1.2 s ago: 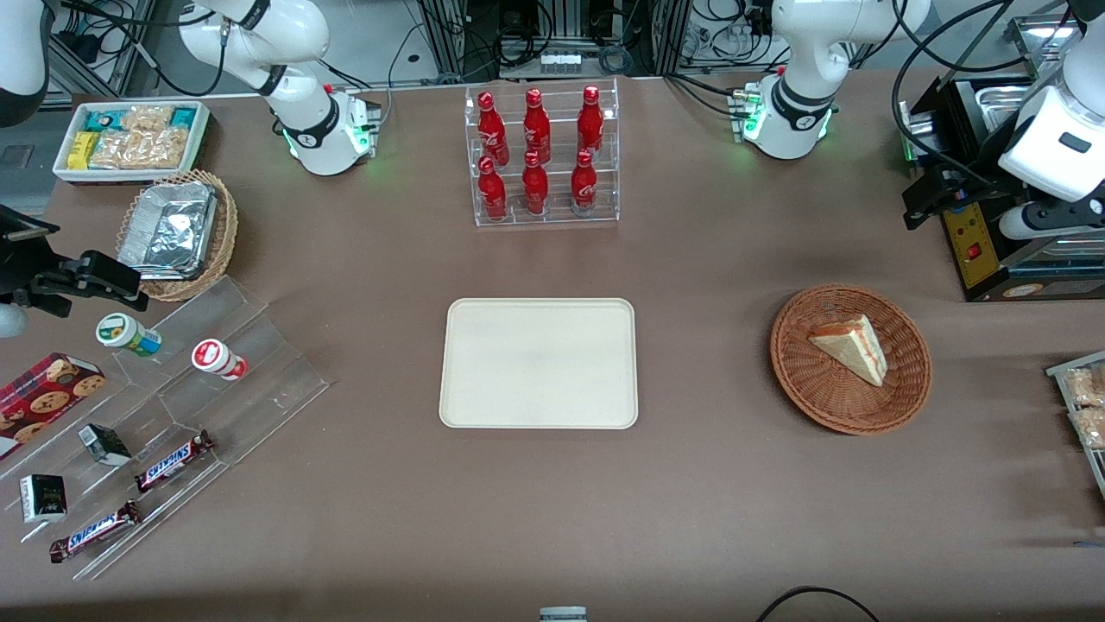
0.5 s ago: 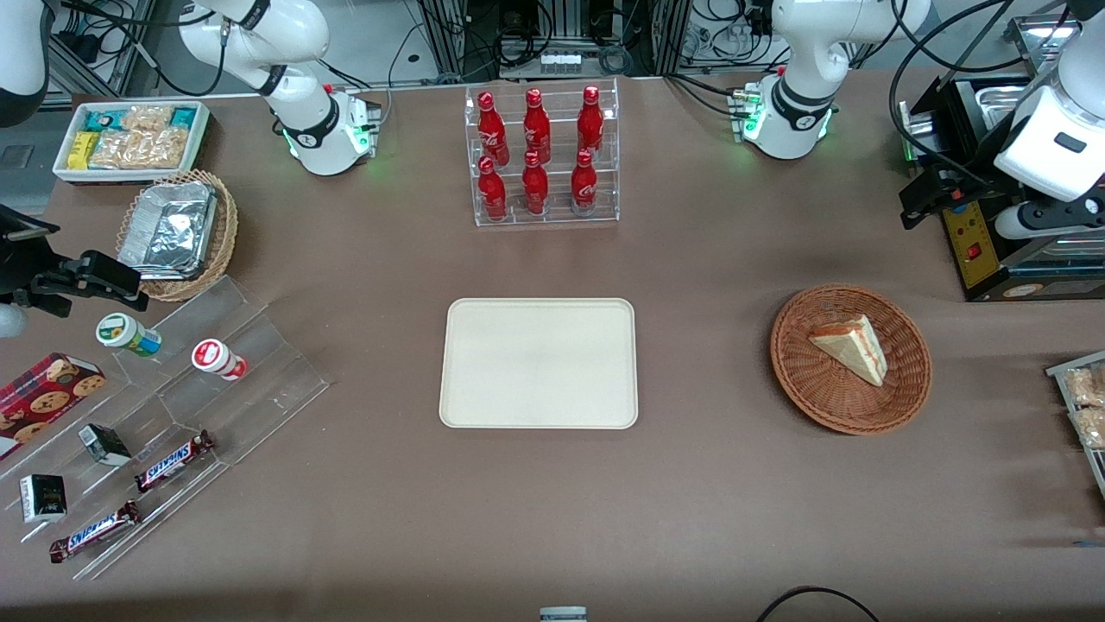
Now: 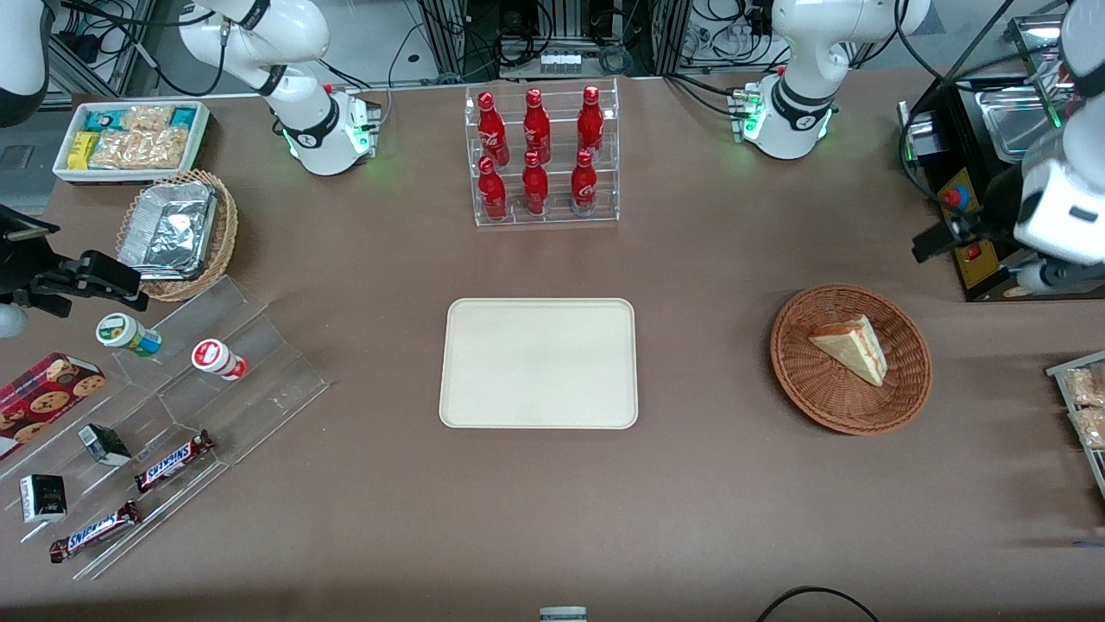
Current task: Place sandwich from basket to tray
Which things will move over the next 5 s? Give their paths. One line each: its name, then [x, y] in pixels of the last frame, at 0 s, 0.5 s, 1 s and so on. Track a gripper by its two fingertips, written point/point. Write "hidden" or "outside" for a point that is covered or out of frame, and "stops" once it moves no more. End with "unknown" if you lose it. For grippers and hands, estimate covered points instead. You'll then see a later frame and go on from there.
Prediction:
triangular sandwich: [853, 347] [853, 347] [853, 347] [853, 347] [853, 347] [853, 347] [840, 353] [767, 364] [703, 370] hidden [593, 364]
gripper: [919, 257]/[982, 235] [900, 316]/[945, 282] [877, 355]/[904, 315] [851, 359]/[874, 321] [847, 357]/[869, 321] [850, 355]/[863, 333] [855, 357]/[866, 340] [774, 367]/[791, 354] [659, 369]/[679, 364] [594, 353]/[612, 352] [590, 353]/[609, 354]

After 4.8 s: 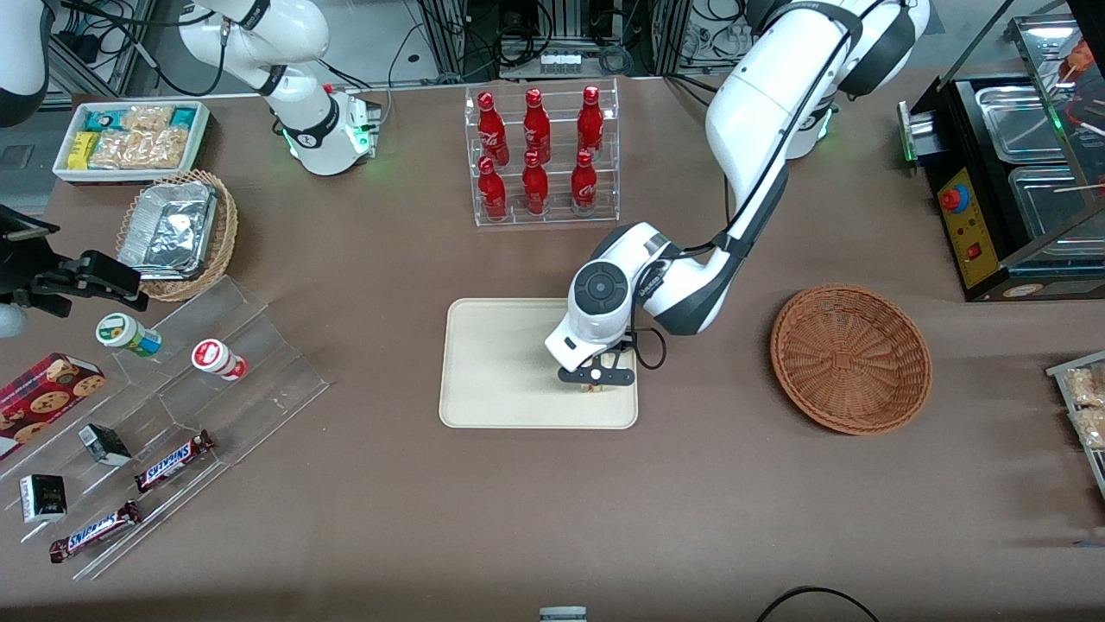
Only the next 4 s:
gripper: [589, 350]/[607, 351] [589, 355]/[609, 357] [593, 365]/[614, 365] [586, 370]/[632, 366] [682, 369]/[735, 354] [809, 349]/[867, 330] [874, 281]/[940, 270] [901, 227]/[974, 222] [902, 222]/[975, 219]

